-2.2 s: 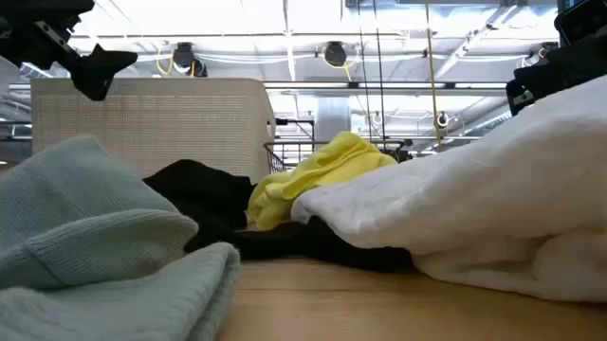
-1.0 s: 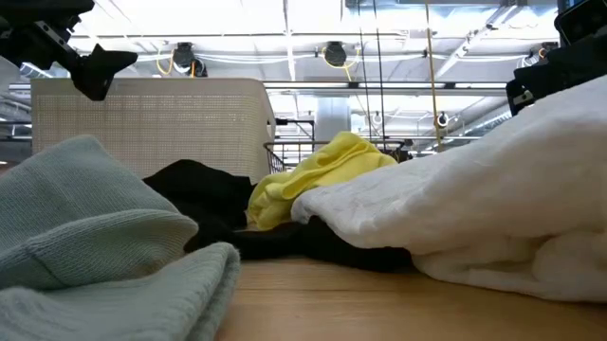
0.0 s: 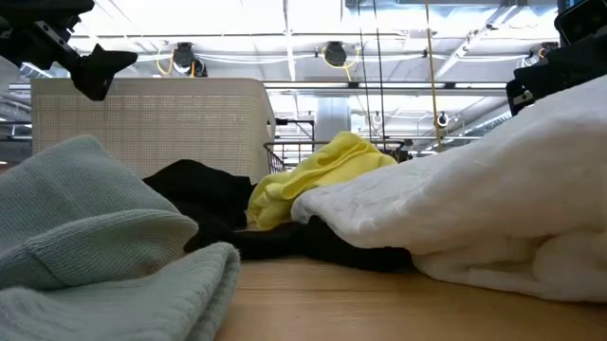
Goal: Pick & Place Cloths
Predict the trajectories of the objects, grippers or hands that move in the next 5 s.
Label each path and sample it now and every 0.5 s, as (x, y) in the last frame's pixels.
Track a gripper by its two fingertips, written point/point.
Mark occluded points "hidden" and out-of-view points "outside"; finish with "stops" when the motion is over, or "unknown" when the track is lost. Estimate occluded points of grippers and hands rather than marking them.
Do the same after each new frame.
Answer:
robot's left gripper: (136, 56)/(89, 5) (136, 57)/(89, 5) (136, 56)/(89, 5) (148, 44)/outside (148, 13)/outside (174, 5)/outside (184, 9)/outside (169, 5)/outside (174, 64)/(202, 18) (173, 80)/(197, 40) (168, 90)/(193, 55)
robot's right gripper: (549, 90)/(520, 103) (540, 44)/(518, 71) outside/(499, 6) outside/(492, 1) outside/(492, 1) outside/(492, 2) outside/(492, 3) outside/(489, 8) stops

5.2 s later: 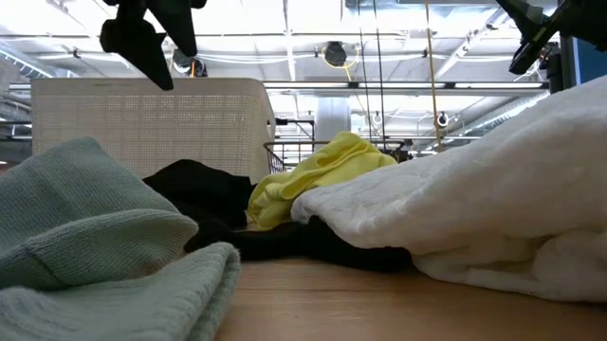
black cloth with tag: (194, 195) (194, 195) (194, 195) (194, 195) (194, 200) (192, 198) (199, 162) (253, 49) (297, 3) (322, 5) (329, 12)
robot's left gripper: (171, 89)/(191, 56) (147, 128)/(175, 112) (132, 156)/(170, 149) (128, 186)/(170, 181) (111, 214)/(153, 210) (143, 231)/(155, 230) (196, 122)/(197, 121) outside outside outside outside
robot's right gripper: outside/(489, 8) outside/(489, 8) outside/(486, 14) outside/(486, 14) outside/(486, 14) outside/(486, 14) outside/(486, 14) outside outside outside outside

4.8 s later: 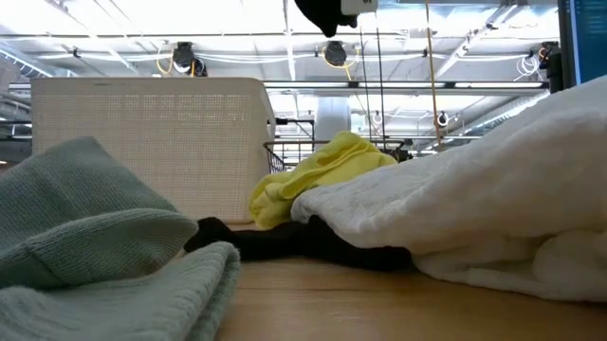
black cloth with tag: (327, 9) (332, 15) (340, 17) (344, 19) (342, 52) (341, 86) (335, 119) (325, 151) (321, 158) hidden hidden
robot's right gripper: outside outside outside/(332, 3) (334, 5)/(334, 5) (364, 33)/(364, 33) (348, 77)/(348, 77) (332, 138)/(333, 138) (328, 166)/(328, 166) (328, 172)/(329, 172) (331, 176)/(334, 175) (339, 98)/(346, 96)

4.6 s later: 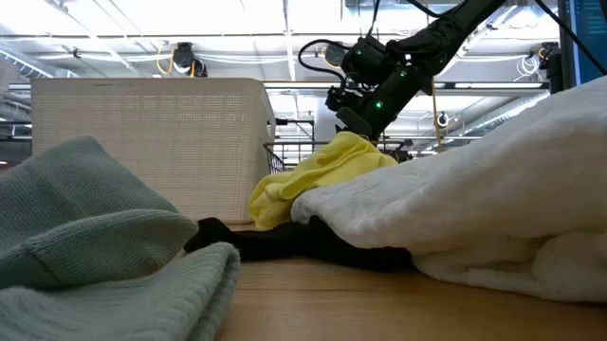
robot's left gripper: outside outside outside outside outside outside (244, 6)/outside stops
robot's right gripper: (330, 175)/(334, 175) (350, 78)/(357, 77) (428, 86)/(437, 87) (452, 98)/(462, 99) (463, 133)/(479, 132) (464, 157)/(485, 155) (467, 183)/(489, 178) (462, 200)/(484, 194) (467, 219)/(488, 213) (472, 216)/(484, 213) (471, 176)/(472, 176)

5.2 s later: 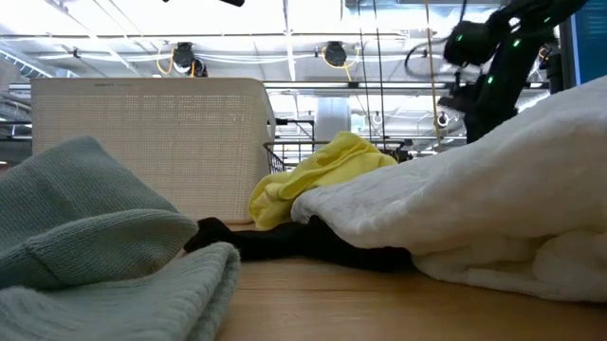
maroon cloth with tag: hidden (428, 96) (426, 14) hidden hidden hidden (375, 8) (344, 50) (338, 110) (330, 140) (329, 152)
robot's right gripper: (467, 151)/(468, 151) (442, 47)/(442, 47) outside outside outside outside outside (359, 26)/(359, 26) (346, 81)/(346, 81) (339, 119)/(339, 119) (333, 123)/(333, 124)

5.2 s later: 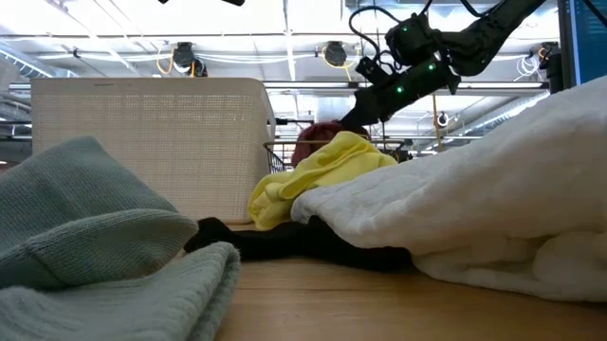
maroon cloth with tag: (330, 152) (330, 170) (330, 172) hidden hidden hidden hidden hidden hidden hidden hidden
white fluffy towel: (488, 204) (488, 204) (488, 204) (488, 204) (488, 204) (488, 204) (488, 204) (488, 204) (490, 202) (494, 197) (497, 193)
robot's left gripper: (242, 2)/outside outside outside outside outside outside outside outside outside outside outside
robot's right gripper: (339, 127)/(339, 127) (340, 145)/(341, 145) (342, 151)/(343, 150) (340, 149)/(345, 148) (354, 38)/(355, 44) outside/(455, 19) outside outside outside outside outside

